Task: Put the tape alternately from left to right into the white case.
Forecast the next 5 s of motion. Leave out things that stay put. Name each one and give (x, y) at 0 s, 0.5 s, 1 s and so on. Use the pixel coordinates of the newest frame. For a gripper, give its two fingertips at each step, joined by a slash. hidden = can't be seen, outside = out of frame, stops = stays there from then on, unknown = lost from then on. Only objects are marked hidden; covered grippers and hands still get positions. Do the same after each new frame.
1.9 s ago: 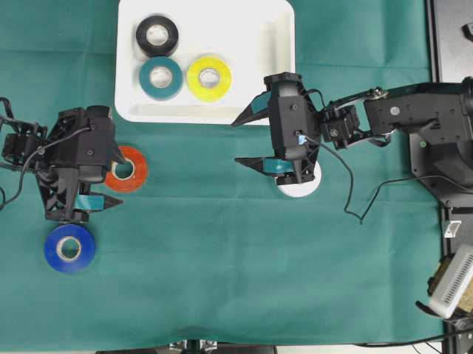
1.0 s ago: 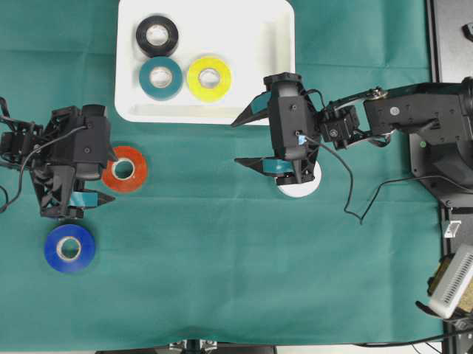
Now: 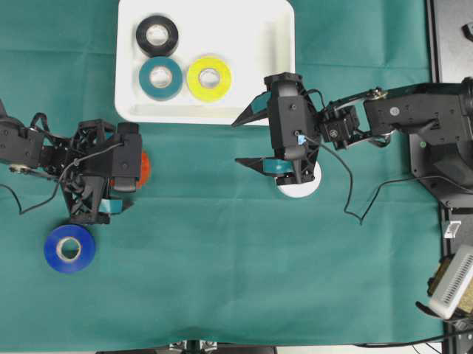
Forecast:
red tape roll: (127, 169) (126, 168) (128, 170) (139, 158) (164, 100) (187, 51) (201, 32) (208, 34) (216, 35) stops
robot's left gripper: (129, 175)/(128, 196) (126, 181)/(126, 184) (127, 184)/(127, 188) (138, 177)/(138, 181) (167, 115)/(167, 119) (194, 62)/(195, 66) (209, 44)/(210, 48) (210, 40)/(211, 43) (207, 28)/(215, 59) (203, 35)/(210, 65) (181, 59)/(186, 92)

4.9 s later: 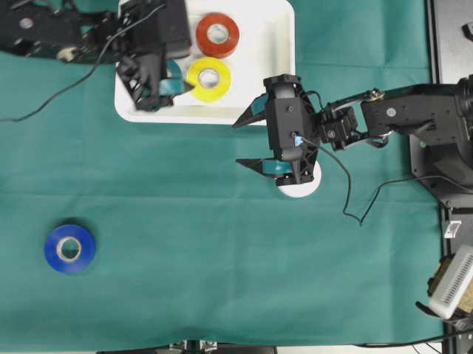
white tape roll: (298, 174) (298, 174) (298, 174) (298, 174) (298, 174) (298, 174) (298, 174) (298, 174) (292, 168) (286, 160) (279, 144)
robot's left gripper: (188, 52)/(194, 85) (165, 91)/(166, 124) (148, 140)/(142, 173) (140, 148)/(133, 181) stops
robot's right gripper: (240, 162)/(238, 122) (240, 162)/(238, 122) (240, 162)/(238, 122) (242, 162)/(240, 123) (274, 175)/(271, 136) (295, 174)/(293, 137) (297, 175)/(295, 138) (297, 177)/(296, 141) (295, 165)/(295, 152) (288, 162)/(288, 150) (281, 136)/(283, 122)

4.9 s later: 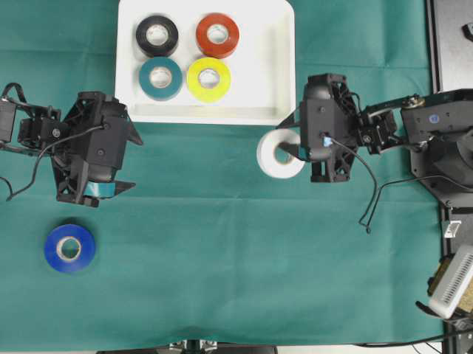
white tape roll: (281, 153) (273, 113) (266, 72) (263, 43) (264, 35) (257, 41) (253, 45) stops
robot's right gripper: (281, 144)/(282, 130) (278, 107)/(281, 93) (269, 59)/(275, 47) (266, 29)/(273, 18) (267, 24)/(273, 13) (260, 36)/(280, 0) (260, 36)/(280, 1) (264, 66)/(279, 27) (260, 107)/(269, 64) (263, 139)/(266, 96) (269, 164)/(267, 121)

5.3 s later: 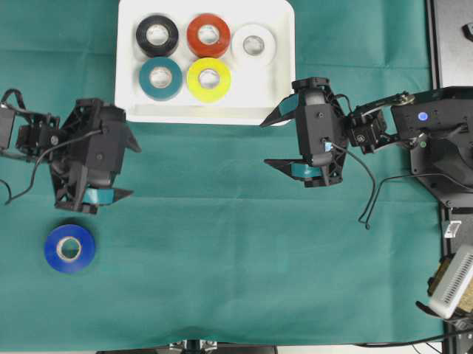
blue tape roll: (69, 249) (69, 249) (69, 249) (69, 249) (71, 249) (75, 244) (83, 251) (104, 228) (130, 191) (167, 136) (207, 97)
robot's left gripper: (139, 154)/(133, 187) (117, 194)/(108, 227) (88, 214)/(79, 247) (77, 209)/(69, 241) (82, 212)/(75, 241) (80, 225)/(79, 229) (89, 231)/(88, 235) (102, 236)/(101, 240) (133, 175)/(133, 178) (171, 116)/(172, 119) (213, 77)/(214, 80)

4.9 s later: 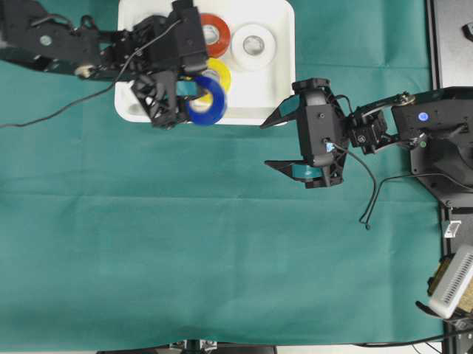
blue tape roll: (202, 100) (224, 88) (239, 82) (246, 85) (252, 89) stops
robot's left gripper: (204, 83)/(205, 87) (235, 66)/(235, 70) (242, 63)/(243, 67) (238, 46)/(248, 85) (228, 48)/(238, 88) (204, 70)/(211, 112) (179, 108)/(180, 152) (160, 119)/(159, 163) (157, 118)/(155, 163) (133, 113)/(131, 159) (110, 107)/(107, 154)
robot's right gripper: (269, 167)/(266, 123) (269, 168)/(266, 124) (269, 168)/(266, 124) (269, 168)/(266, 124) (269, 168)/(266, 124) (269, 168)/(266, 124) (270, 168)/(267, 125) (271, 168)/(268, 125) (274, 168)/(271, 125) (286, 166)/(283, 121) (295, 164)/(292, 119)

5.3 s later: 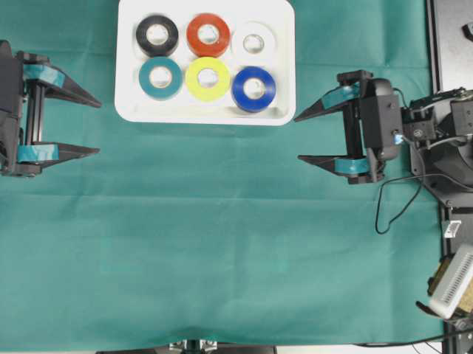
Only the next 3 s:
robot's left gripper: (100, 105)/(97, 153) (86, 102)/(83, 151) (49, 96)/(45, 146) (22, 90)/(17, 141) (19, 94)/(14, 144) stops
robot's right gripper: (303, 161)/(300, 116) (316, 160)/(313, 114) (341, 156)/(339, 110) (354, 152)/(353, 107) (355, 153)/(354, 109) stops

